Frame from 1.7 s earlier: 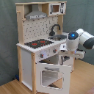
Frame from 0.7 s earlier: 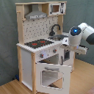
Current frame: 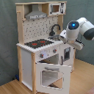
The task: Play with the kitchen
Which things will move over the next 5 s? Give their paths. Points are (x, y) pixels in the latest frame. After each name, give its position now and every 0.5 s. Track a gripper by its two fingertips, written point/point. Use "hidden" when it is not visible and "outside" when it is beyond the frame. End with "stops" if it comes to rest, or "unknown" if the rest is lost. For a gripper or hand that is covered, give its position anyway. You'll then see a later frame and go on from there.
gripper: (65, 43)/(73, 48) (65, 38)/(71, 43) (65, 35)/(70, 40) (66, 33)/(70, 39) (68, 33)/(71, 38) (69, 32)/(71, 38) (70, 32)/(70, 37) (72, 31)/(71, 37) (72, 33)/(71, 38) (70, 34)/(69, 39) (67, 34)/(67, 39)

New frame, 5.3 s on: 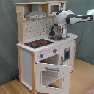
small silver metal pot: (57, 40) (57, 40) (57, 40) (57, 40) (57, 40) (57, 40) (57, 40) (57, 38) (58, 37) (58, 36) (59, 35)
gripper: (66, 34)/(66, 38) (62, 34)/(63, 38) (59, 34)/(60, 38) (57, 35)/(57, 39) (55, 38)/(56, 41) (55, 39)/(57, 43) (56, 41)/(56, 41) (56, 38)/(56, 38) (58, 37)/(58, 37) (61, 36)/(61, 36) (60, 34)/(60, 34)

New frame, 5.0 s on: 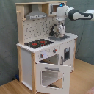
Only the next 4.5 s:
small silver metal pot: (59, 35) (56, 35) (52, 35) (48, 35) (46, 35) (43, 37) (41, 38) (39, 39) (38, 40) (38, 41)
gripper: (60, 34)/(60, 34) (57, 34)/(57, 34) (54, 34)/(54, 34) (51, 34)/(51, 34) (48, 35)/(48, 35) (46, 37)/(46, 37) (44, 38)/(44, 38) (42, 39)/(42, 39) (40, 39)/(40, 39) (39, 41)/(39, 41)

